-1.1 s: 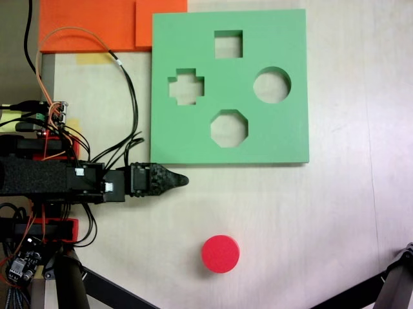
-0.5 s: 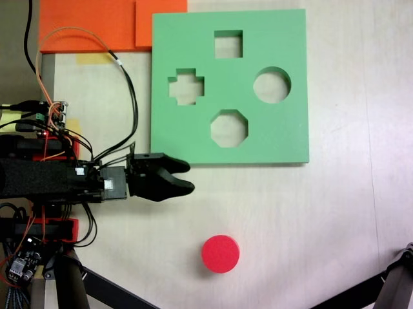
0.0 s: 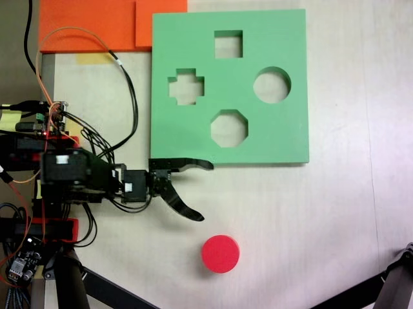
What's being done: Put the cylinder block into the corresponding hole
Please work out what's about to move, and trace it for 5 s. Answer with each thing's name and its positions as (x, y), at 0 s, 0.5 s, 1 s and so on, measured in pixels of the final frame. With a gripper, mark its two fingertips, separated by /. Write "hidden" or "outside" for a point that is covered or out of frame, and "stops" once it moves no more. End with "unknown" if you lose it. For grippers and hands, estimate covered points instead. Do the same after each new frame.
red cylinder block: (220, 254) (220, 254) (220, 254) (223, 253) (233, 217) (247, 132) (258, 91) (267, 80) (275, 73) (272, 76) (271, 78)
gripper: (211, 215)/(209, 174) (188, 247)/(198, 207) (202, 274)/(218, 236) (223, 284)/(238, 245) (232, 267)/(243, 234) (273, 156)/(263, 121) (282, 102)/(265, 74) (303, 94)/(286, 66) (303, 89)/(285, 61) (296, 93)/(279, 66) (296, 92)/(278, 66)

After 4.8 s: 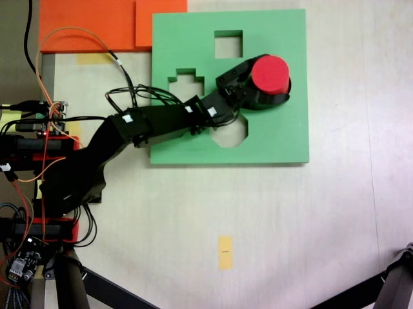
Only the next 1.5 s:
gripper: (296, 94)/(279, 67) (293, 100)/(272, 70) (269, 105)/(247, 76) (218, 171)/(208, 178)

